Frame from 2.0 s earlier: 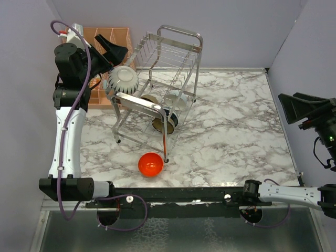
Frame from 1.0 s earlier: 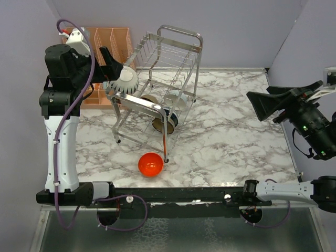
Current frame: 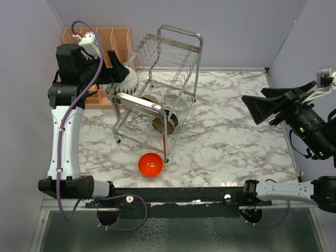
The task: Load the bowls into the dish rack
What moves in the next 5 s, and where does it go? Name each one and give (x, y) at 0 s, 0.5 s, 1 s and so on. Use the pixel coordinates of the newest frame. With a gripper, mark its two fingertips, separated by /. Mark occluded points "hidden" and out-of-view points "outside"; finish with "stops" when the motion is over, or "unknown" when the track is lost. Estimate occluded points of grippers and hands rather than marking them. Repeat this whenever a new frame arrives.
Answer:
white bowl with dark leaf pattern: (123, 80) (125, 81) (127, 82) (130, 84) (131, 83) (131, 83) (131, 83) (133, 84) (145, 91) stops
robot's left gripper: (111, 71)/(128, 70) (115, 67)/(130, 66) (122, 65)/(135, 65) (131, 62)/(145, 62) (129, 54)/(145, 55) (118, 53)/(136, 55) (110, 74)/(129, 76) (117, 77)/(135, 79) (135, 77)/(152, 79) (123, 58)/(145, 62) (109, 73)/(132, 76)
robot's right gripper: (242, 95)/(259, 88) (246, 94)/(262, 88) (251, 94)/(267, 89) (255, 94)/(271, 89) (258, 94)/(274, 89) (258, 94)/(274, 89) (254, 94)/(271, 89) (251, 94)/(268, 90) (254, 96)/(270, 91) (253, 96)/(269, 91) (190, 142)/(202, 132)

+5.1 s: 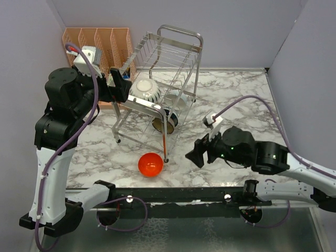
orange bowl: (150, 164) (150, 164) (150, 164) (150, 164) (150, 165) (150, 166) (157, 168) (167, 170) (184, 160) (206, 142) (197, 131)
robot's left gripper: (107, 77)/(131, 80) (89, 91)/(114, 92) (91, 103)/(115, 103) (87, 106)/(111, 106) (86, 109)/(111, 110) (86, 111)/(111, 112) (85, 112)/(110, 113) (79, 108)/(105, 109) (79, 107)/(105, 107) (82, 106)/(108, 107) (81, 105)/(107, 105)
robot's right gripper: (186, 153)/(197, 143) (182, 171)/(188, 167) (167, 182)/(176, 179) (156, 173)/(164, 173) (155, 170)/(163, 171) (159, 167)/(163, 168) (162, 168)/(162, 168) (171, 169)/(171, 169) (208, 156)/(208, 156) (220, 141)/(220, 141) (210, 131)/(210, 131)

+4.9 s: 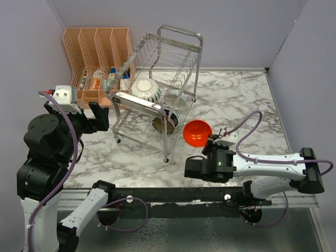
orange bowl: (197, 133) (196, 111) (172, 97) (167, 55) (165, 41) (165, 35) (172, 34) (187, 47) (172, 73) (169, 74) (167, 71)
robot's left gripper: (81, 105)/(107, 106) (80, 101)/(107, 102) (78, 97)/(105, 98) (80, 97)/(107, 98) (81, 96)/(108, 99) (82, 95)/(109, 98) (93, 82)/(119, 86) (126, 70)/(144, 91) (141, 64)/(150, 94) (144, 60)/(153, 87) (146, 56)/(155, 79)
robot's right gripper: (211, 134)/(211, 134) (214, 111)/(214, 111) (188, 89)/(188, 89) (183, 49)/(183, 49) (159, 34)/(159, 34) (176, 33)/(176, 33) (185, 23)/(185, 23) (213, 32)/(213, 32) (188, 56)/(188, 56) (180, 58)/(180, 58) (180, 55)/(180, 55)

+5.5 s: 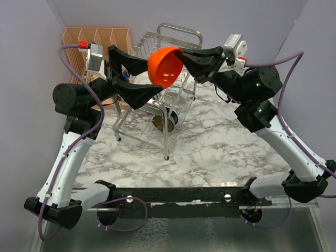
orange bowl: (165, 68) (166, 67) (166, 68) (170, 66) (170, 60) (164, 47) (159, 38) (163, 50) (165, 60) stops
robot's left gripper: (157, 63)/(162, 85) (159, 60)/(166, 82) (162, 57)/(169, 76) (163, 57)/(169, 70) (166, 59)/(172, 70) (160, 46)/(170, 56) (149, 34)/(163, 41) (158, 48)/(170, 58) (161, 53)/(171, 64) (158, 51)/(171, 66) (158, 50)/(172, 67)
robot's right gripper: (176, 50)/(176, 50) (176, 51)/(176, 51) (177, 53)/(177, 53) (182, 52)/(182, 52) (177, 59)/(188, 46) (192, 65)/(206, 49) (217, 74)/(232, 61) (225, 80)/(241, 68) (231, 80)/(247, 69) (233, 80)/(250, 69) (230, 80)/(246, 69)

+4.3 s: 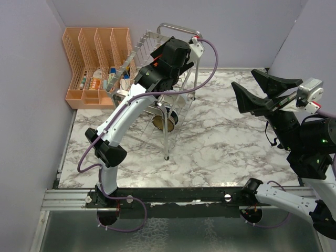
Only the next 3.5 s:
robot's left gripper: (160, 52)/(171, 65) (157, 50)/(171, 67) (161, 53)/(175, 71) (162, 53)/(177, 71) (167, 55)/(182, 74) (148, 42)/(170, 59) (122, 63)/(148, 68) (97, 66)/(124, 59)
robot's right gripper: (233, 80)/(249, 69) (232, 80)/(248, 69) (228, 79)/(243, 69) (226, 79)/(241, 68) (225, 78)/(241, 68) (217, 77)/(239, 65) (201, 88)/(222, 77) (195, 91)/(215, 81)

